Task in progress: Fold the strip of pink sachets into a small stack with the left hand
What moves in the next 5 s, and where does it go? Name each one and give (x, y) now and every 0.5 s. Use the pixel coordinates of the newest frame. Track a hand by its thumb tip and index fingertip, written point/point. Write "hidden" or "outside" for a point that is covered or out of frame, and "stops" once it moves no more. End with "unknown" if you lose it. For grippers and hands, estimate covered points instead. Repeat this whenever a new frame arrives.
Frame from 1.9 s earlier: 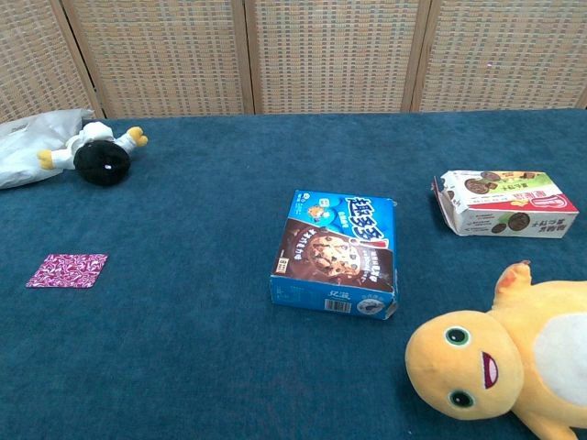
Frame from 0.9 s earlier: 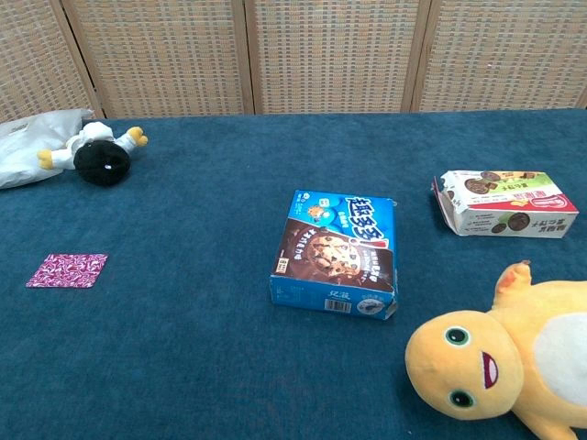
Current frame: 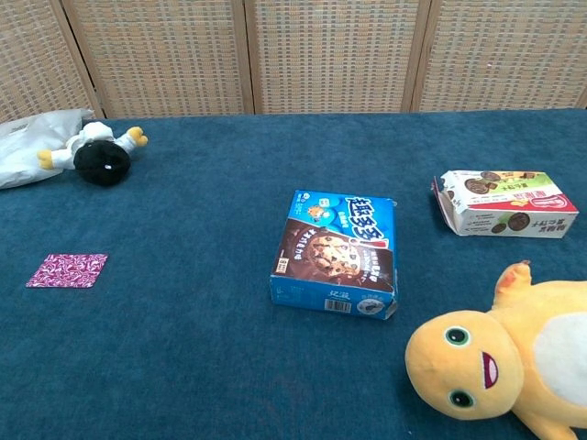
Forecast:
pink patterned card: (67, 270) (67, 270) (67, 270) (67, 270) (67, 270) (67, 270) (67, 270) (67, 270) (64, 270) (51, 271) (24, 272)
pink patterned card: (67, 270) (67, 270) (67, 270) (67, 270) (67, 270) (67, 270) (67, 270) (67, 270) (65, 270) (60, 270) (55, 270)
left robot hand: outside outside (0, 247)/(12, 173) (0, 264)/(39, 189) (0, 286)/(50, 227) (0, 301)/(59, 251) (0, 312)/(62, 265) (6, 317)/(70, 267) (3, 320)/(64, 268) (0, 322)/(50, 269) (0, 323)/(23, 270)

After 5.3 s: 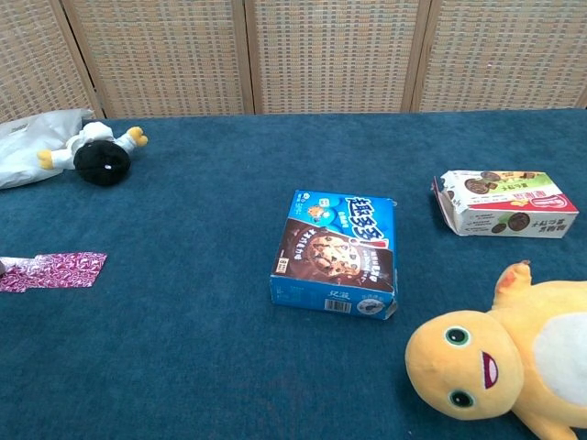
pink patterned card: (54, 270) (54, 270) (54, 270) (54, 270) (54, 270) (54, 270) (55, 270) (61, 272) (74, 278) (87, 287) (81, 299)
left robot hand: (0, 324)/(3, 270) outside outside outside (0, 311)/(61, 246) (0, 321)/(61, 258) (0, 327)/(63, 265) (0, 337)/(68, 271) (4, 348)/(82, 278) (8, 361)/(93, 290) (0, 378)/(79, 313)

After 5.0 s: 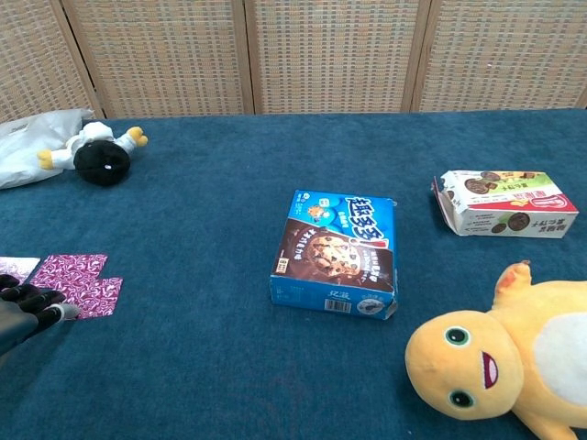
pink patterned card: (81, 299) (78, 301) (64, 308) stops
left robot hand: (0, 378)/(79, 313) (0, 385)/(61, 317) (0, 392)/(46, 325) (0, 378)/(41, 308) (0, 307)/(39, 230) (0, 253)/(38, 182) (9, 254)/(42, 196) (23, 268)/(51, 216) (32, 279)/(59, 230) (34, 286)/(60, 238) (34, 287)/(60, 241)

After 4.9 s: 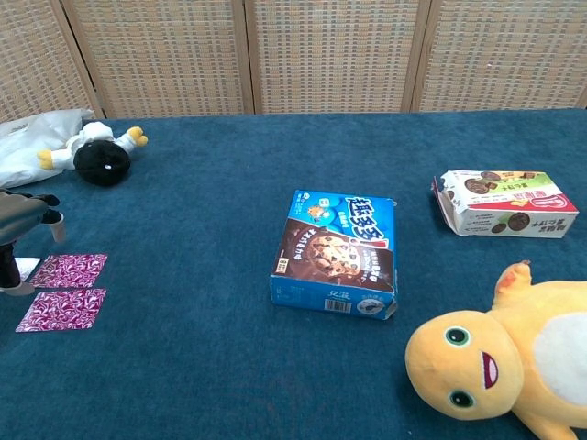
pink patterned card: (67, 270) (67, 270) (67, 270) (67, 271) (68, 271) (67, 272) (66, 272) (66, 269) (55, 259) (18, 253) (0, 261)
left robot hand: (34, 289)/(61, 241) (38, 283)/(61, 241) (42, 284)/(64, 243) (42, 287)/(64, 247) (44, 292)/(66, 253) (43, 290)/(65, 256) (43, 290)/(65, 257) (43, 287)/(64, 254) (32, 276)/(53, 243) (0, 269)/(19, 236) outside

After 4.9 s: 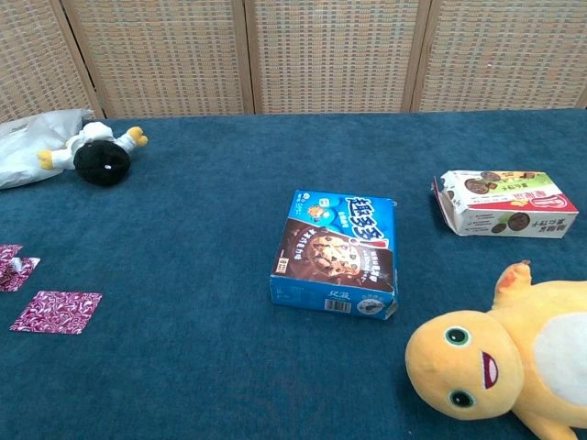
left robot hand: outside outside outside outside outside outside (0, 289)/(22, 230) (0, 316)/(37, 255) (1, 327)/(40, 265) (11, 333)/(47, 272) (24, 332)/(59, 275)

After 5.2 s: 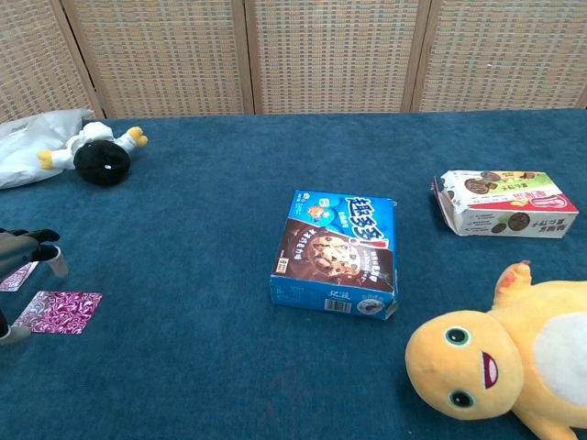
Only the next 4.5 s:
pink patterned card: (57, 313) (57, 313) (57, 313) (57, 313) (57, 313) (57, 313) (57, 314) (57, 313) (55, 304) (27, 278)
left robot hand: (29, 332)/(64, 276) (34, 332)/(65, 284) (37, 332)/(65, 289) (39, 333)/(65, 291) (39, 333)/(66, 292) (40, 334)/(66, 293) (40, 335)/(66, 294) (40, 334)/(66, 293) (38, 325)/(64, 285) (12, 298)/(34, 259)

